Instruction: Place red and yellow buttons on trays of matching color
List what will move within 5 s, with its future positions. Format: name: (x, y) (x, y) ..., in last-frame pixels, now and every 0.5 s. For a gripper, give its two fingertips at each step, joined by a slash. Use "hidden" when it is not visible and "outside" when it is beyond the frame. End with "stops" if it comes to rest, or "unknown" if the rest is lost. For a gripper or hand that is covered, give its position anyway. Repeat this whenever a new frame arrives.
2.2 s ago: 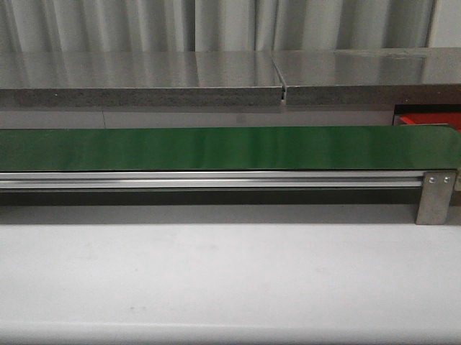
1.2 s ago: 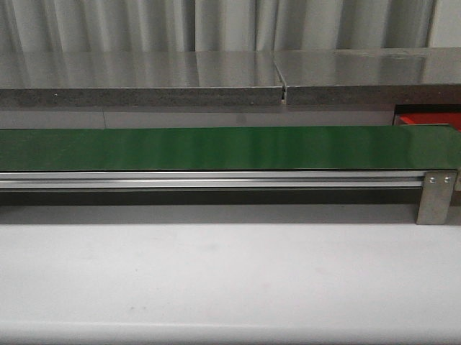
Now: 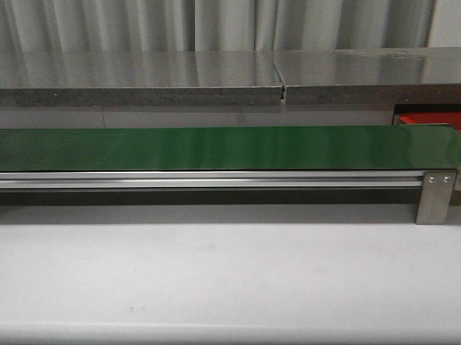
red mushroom push button: hidden hidden hidden hidden (2, 146) (9, 132) (22, 130) (44, 130) (64, 130) (85, 130) (106, 129)

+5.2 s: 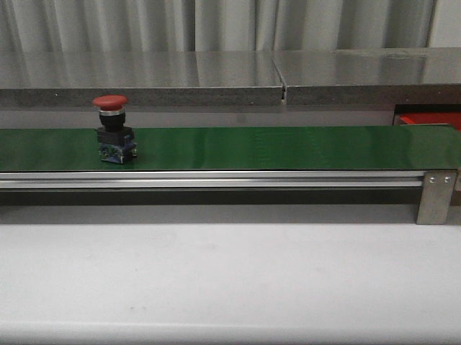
red mushroom push button: (115, 129) (138, 129) (159, 129) (180, 129) (201, 129) (224, 129) (247, 129) (270, 128) (292, 128) (313, 128) (335, 128)
yellow mushroom push button: hidden hidden hidden hidden (4, 138) (14, 131) (31, 129) (53, 129) (74, 129) (93, 128) (113, 128)
robot's right gripper: outside outside outside outside outside outside outside outside outside (362, 47)/(403, 46) (319, 106)/(354, 105)

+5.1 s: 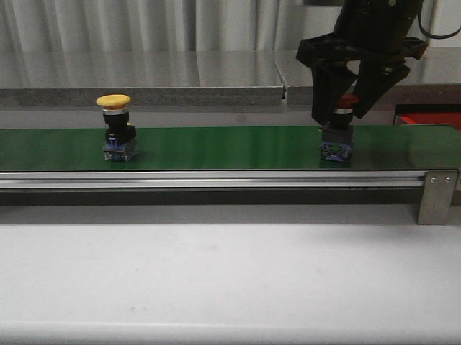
red mushroom push button: (339, 128) (376, 100) hidden hidden hidden (460, 124) stops
yellow mushroom push button: (117, 128) (139, 128) (162, 128) (184, 127) (206, 127) (227, 127) (248, 127) (270, 127) (293, 127) (316, 127) (330, 125)
robot's right gripper: (318, 112)/(349, 110) (338, 95)/(361, 93) (460, 65)/outside outside (454, 110)/outside (446, 123)/outside (451, 87)/outside (433, 50)/outside (363, 66)/(401, 66) (318, 110)/(352, 108) (307, 105)/(328, 104)

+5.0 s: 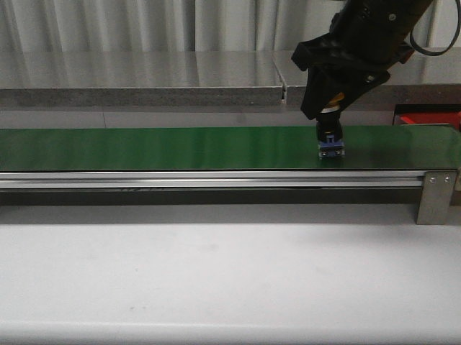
yellow mushroom push button: (330, 125) (387, 82) hidden hidden hidden hidden hidden hidden hidden hidden hidden
robot's right gripper: (307, 105)/(328, 104) (358, 63)/(381, 64) outside outside outside outside outside outside outside outside outside

